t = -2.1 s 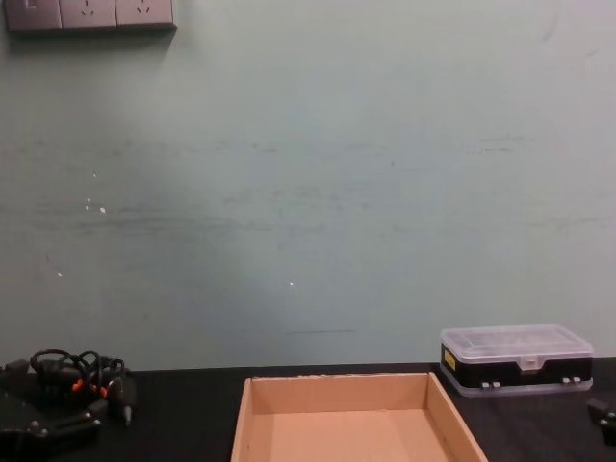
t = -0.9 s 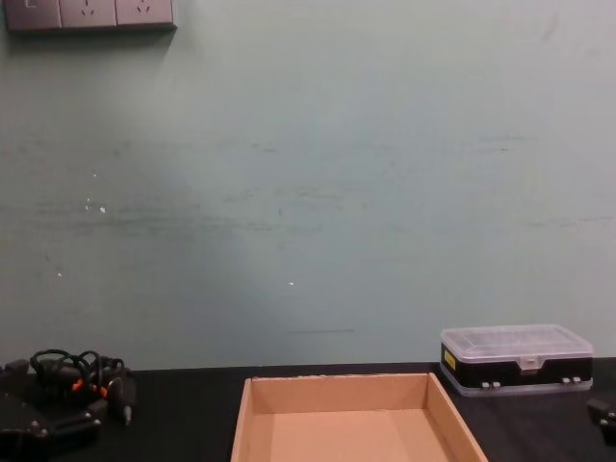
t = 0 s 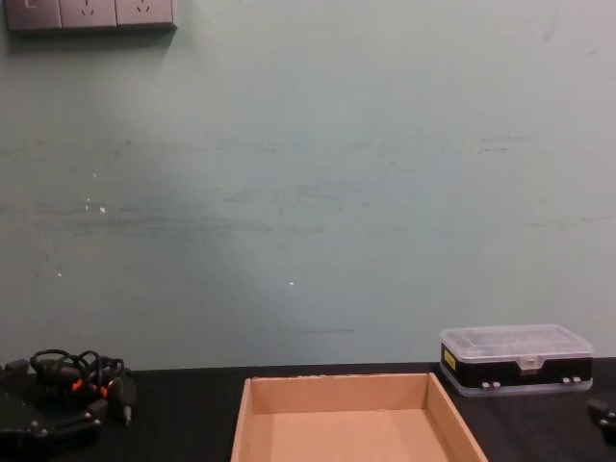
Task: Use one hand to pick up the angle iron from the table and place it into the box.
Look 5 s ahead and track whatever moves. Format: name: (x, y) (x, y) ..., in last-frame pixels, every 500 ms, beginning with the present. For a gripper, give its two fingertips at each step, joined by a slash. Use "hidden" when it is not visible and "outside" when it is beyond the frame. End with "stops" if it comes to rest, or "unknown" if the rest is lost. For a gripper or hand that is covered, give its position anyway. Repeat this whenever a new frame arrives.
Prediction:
robot's right gripper: (596, 412)/outside (598, 399)/outside (613, 388)/outside outside outside outside outside outside outside outside outside

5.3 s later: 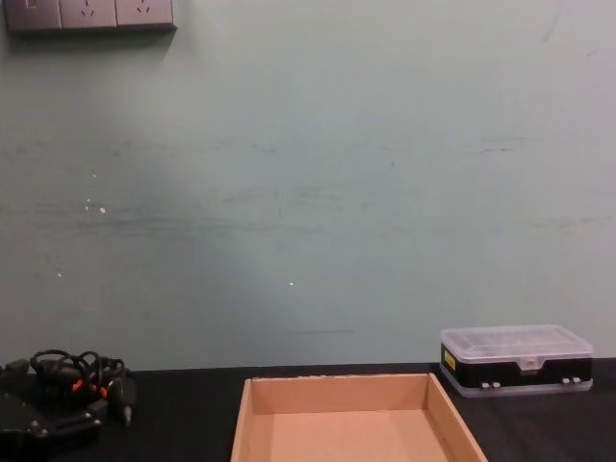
silver angle bracket: hidden (526, 424) (465, 383) (421, 372) (401, 390) (403, 420) (407, 429) (409, 434) stops
robot's right gripper: outside (546, 434)/(549, 429) (448, 352)/(452, 349) (414, 349)/(418, 346) (380, 374)/(383, 371) (390, 407)/(393, 404) (384, 411)/(401, 397) (377, 354)/(423, 319) (458, 375)/(516, 317) outside/(585, 416) outside

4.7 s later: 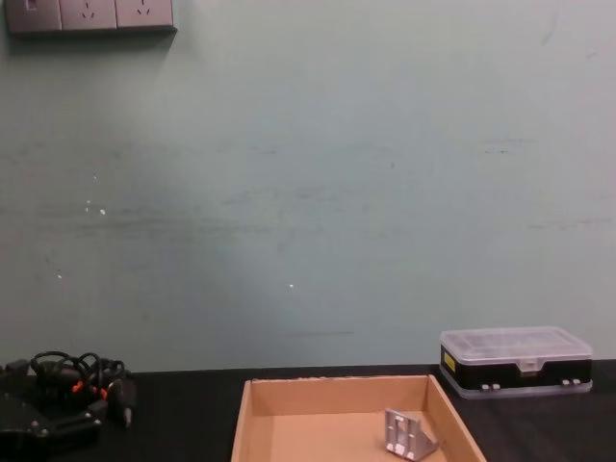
silver angle bracket: hidden hidden hidden hidden hidden hidden hidden hidden hidden (466, 366) (419, 383)
robot's right gripper: outside outside outside outside outside outside outside outside outside (468, 410)/(474, 404) (418, 403)/(424, 398)

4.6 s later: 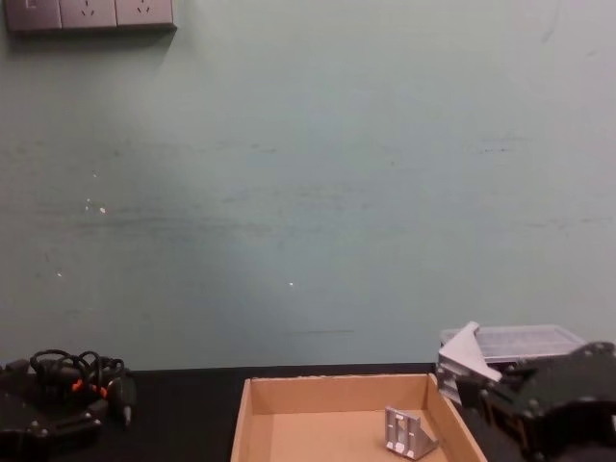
silver angle bracket: (466, 366) (411, 385) (377, 402) (363, 422) (365, 460) stops
robot's right gripper: (464, 392)/(471, 386) (412, 407)/(418, 402) (365, 421)/(371, 417) (362, 438)/(367, 433) (355, 448)/(379, 427) (342, 412)/(397, 371) (393, 429)/(447, 367) outside outside outside outside

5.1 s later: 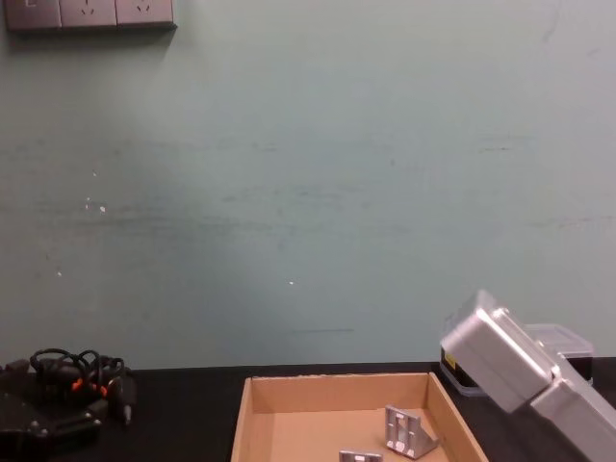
silver angle bracket: hidden hidden hidden hidden hidden hidden (412, 362) (382, 374) (351, 387) (329, 399) (341, 412)
robot's right gripper: outside outside outside outside outside (417, 393)/(443, 364) (406, 375)/(433, 351) (344, 387)/(371, 364) (319, 400)/(345, 376) (321, 411)/(346, 386) (322, 423)/(357, 389)

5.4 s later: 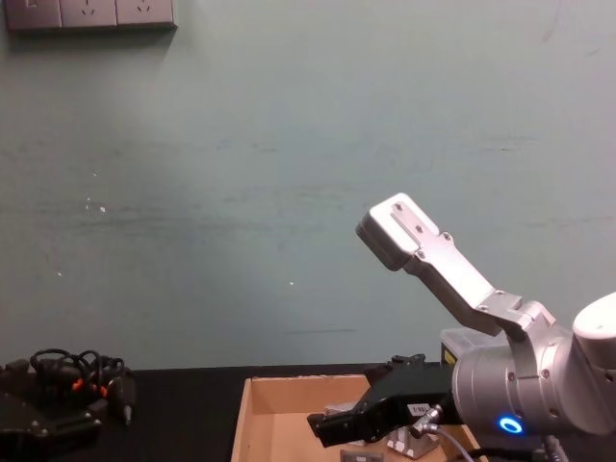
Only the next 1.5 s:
robot's right gripper: (315, 426)/(367, 377) (316, 390)/(371, 344) (399, 341)/(460, 301) (480, 369)/(544, 331)

